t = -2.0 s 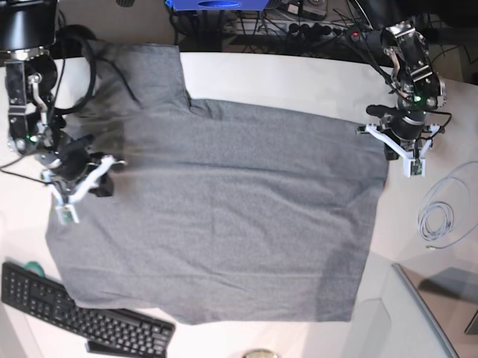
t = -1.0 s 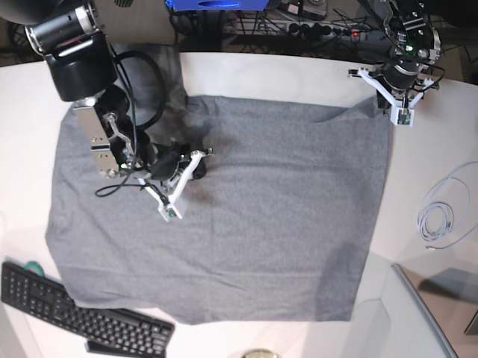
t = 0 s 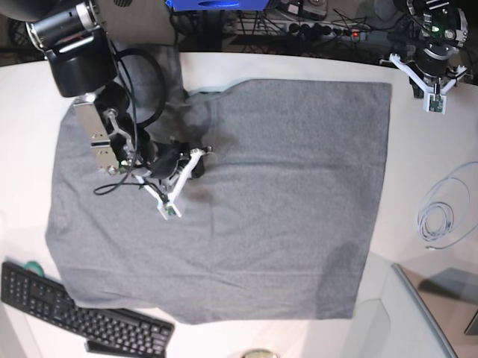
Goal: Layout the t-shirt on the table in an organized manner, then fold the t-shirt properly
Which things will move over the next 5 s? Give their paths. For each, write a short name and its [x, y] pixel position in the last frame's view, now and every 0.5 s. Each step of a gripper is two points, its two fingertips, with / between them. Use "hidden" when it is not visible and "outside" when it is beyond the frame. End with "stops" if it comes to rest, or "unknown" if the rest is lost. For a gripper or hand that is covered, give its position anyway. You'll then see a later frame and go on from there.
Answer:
robot's left gripper: [419, 97]/[419, 97] [374, 123]/[374, 123] [377, 124]/[376, 124] [414, 105]/[410, 106] [401, 99]/[379, 108] [396, 97]/[377, 108] [384, 96]/[384, 96] [389, 100]/[388, 100] stops
robot's right gripper: [199, 175]/[198, 176] [198, 127]/[197, 128] [194, 102]/[193, 102] [180, 133]/[179, 133] [155, 139]/[153, 139] [154, 137]/[153, 137] [78, 135]/[57, 131] [73, 80]/[55, 76] [106, 72]/[88, 70] [102, 70]/[87, 68] [94, 111]/[76, 107]

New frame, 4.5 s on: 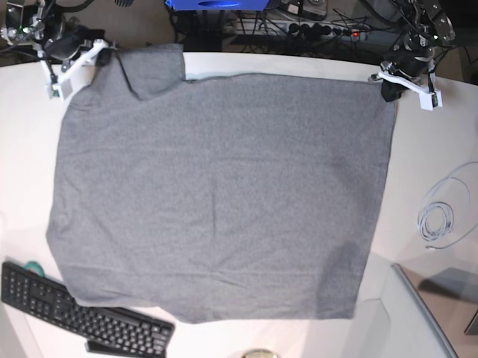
grey t-shirt: [214, 188] [217, 187] [220, 185] [229, 182] [231, 181] [232, 181] [234, 181] [232, 181] [231, 180] [230, 180] [225, 177]
robot's left gripper: [388, 98]/[387, 98] [390, 98]/[389, 98] [394, 99]/[394, 99] [410, 97]/[409, 98] stops
robot's right gripper: [102, 70]/[87, 68] [94, 111]/[76, 107] [86, 141]/[77, 139] [109, 152]/[100, 152] [56, 168]/[47, 162] [101, 162]/[98, 162] [119, 169]/[110, 167] [70, 169]/[54, 160] [65, 178]/[50, 168] [75, 175]/[59, 166] [63, 182]/[45, 176]

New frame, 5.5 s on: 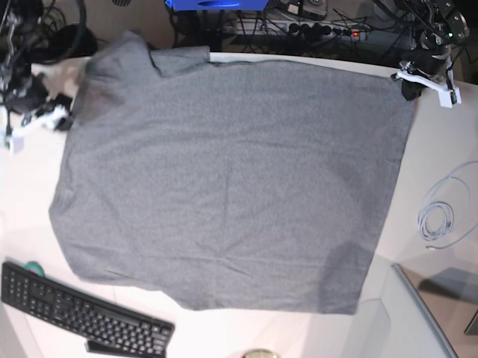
grey t-shirt: [225, 177] [225, 177] [226, 175] [228, 174] [229, 169] [229, 164] [227, 166] [220, 178] [215, 188] [214, 192] [214, 192]
robot's left gripper: [409, 97]/[408, 97] [414, 105]/[413, 106] [414, 105]/[413, 105] [426, 103]/[425, 103] [423, 101]/[422, 101] [426, 92]/[425, 92] [422, 80]/[421, 80] [411, 140]/[410, 140] [397, 145]/[396, 145] [401, 147]/[400, 148] [392, 141]/[391, 141]
robot's right gripper: [66, 133]/[50, 125] [99, 85]/[79, 81] [108, 72]/[94, 70] [93, 83]/[91, 83] [76, 76]/[75, 76] [83, 77]/[82, 77] [84, 78]/[82, 78] [79, 127]/[78, 127] [73, 144]/[72, 144] [75, 156]/[74, 156] [80, 163]/[63, 159]

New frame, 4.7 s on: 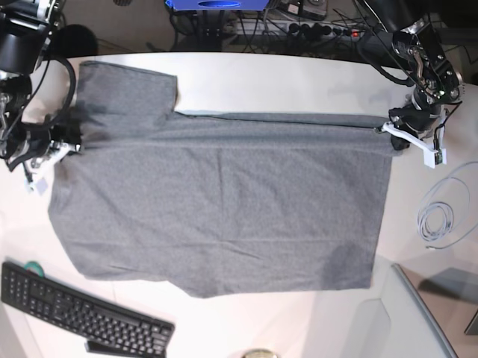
grey t-shirt: [214, 192] [214, 192] [214, 192] [214, 192] [214, 192] [218, 196] [222, 199] stops
robot's left gripper: [398, 146]/[397, 147] [394, 142]/[392, 143] [430, 153]/[396, 164] [467, 116]/[436, 128] [459, 102]/[428, 114] [458, 103]/[427, 114] [455, 101]/[425, 113] [450, 97]/[421, 108] [450, 94]/[421, 106] [450, 94]/[421, 106] [428, 100]/[396, 106]
robot's right gripper: [74, 153]/[73, 153] [75, 181]/[56, 178] [79, 117]/[59, 117] [87, 95]/[69, 93] [109, 93]/[109, 93] [103, 154]/[102, 154] [112, 196]/[111, 196] [125, 213]/[122, 213] [94, 225]/[70, 220] [85, 194]/[61, 198] [96, 196]/[72, 202]

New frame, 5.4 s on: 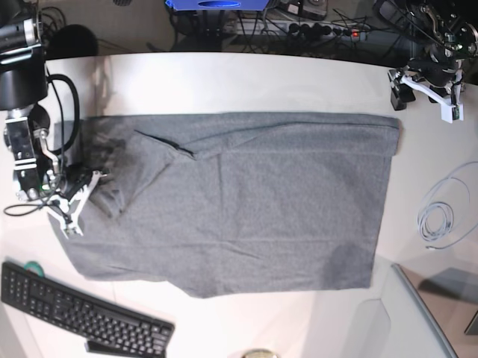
robot's left gripper: [429, 101]/[397, 107] [429, 101]/[397, 106] [426, 101]/[394, 107] [398, 121]/[371, 131] [380, 134]/[372, 138] [375, 134]/[373, 135] [376, 133]/[374, 134] [381, 133]/[379, 134] [385, 133]/[383, 133] stops
robot's right gripper: [84, 193]/[81, 194] [72, 188]/[71, 189] [76, 209]/[48, 204] [73, 169]/[43, 164] [62, 144]/[46, 127] [71, 138]/[45, 134] [87, 137]/[60, 138] [69, 136]/[63, 136] [55, 132]/[54, 132] [91, 124]/[73, 124] [78, 126]/[61, 125]

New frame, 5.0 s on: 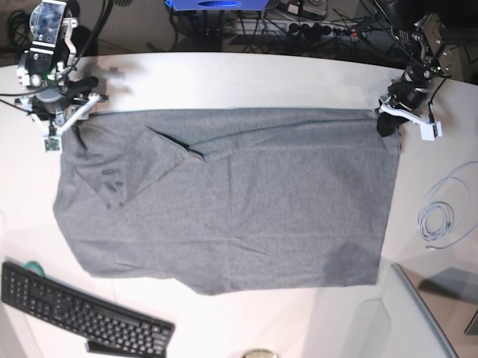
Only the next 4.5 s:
robot's left gripper: [385, 132]/[383, 133] [385, 132]/[383, 133] [393, 134]/[391, 135] [393, 134]/[391, 135] [393, 134]/[391, 134] [397, 137]/[395, 138] stops
robot's right gripper: [78, 126]/[61, 125] [72, 123]/[71, 123] [56, 122]/[55, 122] [66, 120]/[49, 122] [44, 144]/[24, 144] [76, 112]/[56, 115] [79, 106]/[68, 108] [80, 108]/[66, 110] [63, 110]/[59, 110] [52, 111]/[49, 111]

